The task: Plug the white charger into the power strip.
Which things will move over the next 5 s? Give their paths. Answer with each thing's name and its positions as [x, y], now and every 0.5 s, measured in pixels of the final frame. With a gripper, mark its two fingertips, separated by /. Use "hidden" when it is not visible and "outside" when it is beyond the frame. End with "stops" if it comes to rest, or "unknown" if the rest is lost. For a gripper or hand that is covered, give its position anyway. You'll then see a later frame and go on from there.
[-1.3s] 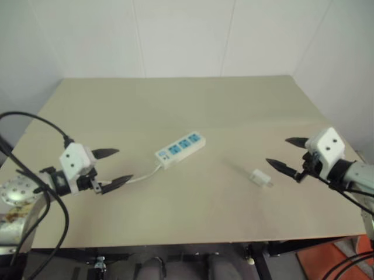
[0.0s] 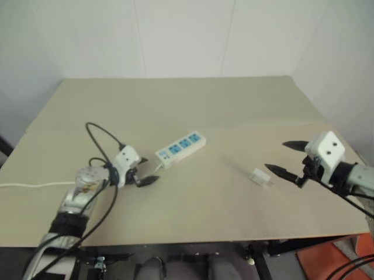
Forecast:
white power strip with blue sockets: [181, 149] [183, 150] [185, 151] [187, 159] [190, 180] [194, 192] [197, 198] [199, 200] stops
white charger: [261, 178] [263, 178] [264, 178] [264, 178] [264, 178] [264, 178] [264, 178] [264, 179] [266, 180] [255, 159] [226, 152]
left gripper: [148, 160]/[160, 177] [159, 155]/[171, 172] [165, 152]/[178, 168] [169, 158]/[180, 173] [171, 174]/[179, 194] [173, 182]/[179, 205] [177, 185]/[181, 209] stops
right gripper: [282, 143]/[264, 164] [283, 145]/[264, 165] [282, 143]/[264, 164] [281, 143]/[262, 165] [279, 145]/[261, 166] [272, 146]/[255, 165] [261, 147]/[245, 163] [261, 156]/[250, 173] [262, 168]/[254, 181] [248, 153]/[242, 160] [220, 144]/[214, 151]

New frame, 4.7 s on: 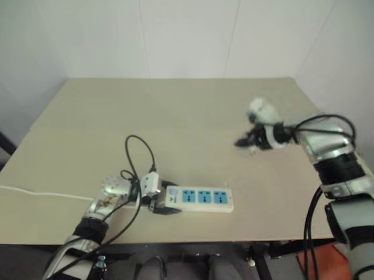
white charger: [248, 145] [212, 156] [191, 171] [188, 178] [185, 184] [186, 187] [188, 189] stops
left gripper: [179, 186]/[182, 211] [179, 187]/[182, 211] [179, 187]/[182, 211] [178, 187]/[181, 211] [177, 188]/[181, 212] [177, 188]/[181, 213] [178, 189]/[181, 213] [176, 189]/[179, 215] [174, 189]/[177, 215] [171, 184]/[172, 210] [145, 181]/[145, 209]
right gripper: [240, 139]/[234, 145] [206, 147]/[201, 155] [185, 162]/[180, 171] [182, 169]/[178, 179] [179, 176]/[176, 186] [180, 179]/[178, 189] [182, 182]/[179, 192] [186, 180]/[183, 195] [191, 178]/[188, 199] [193, 177]/[192, 201] [232, 169]/[228, 193]

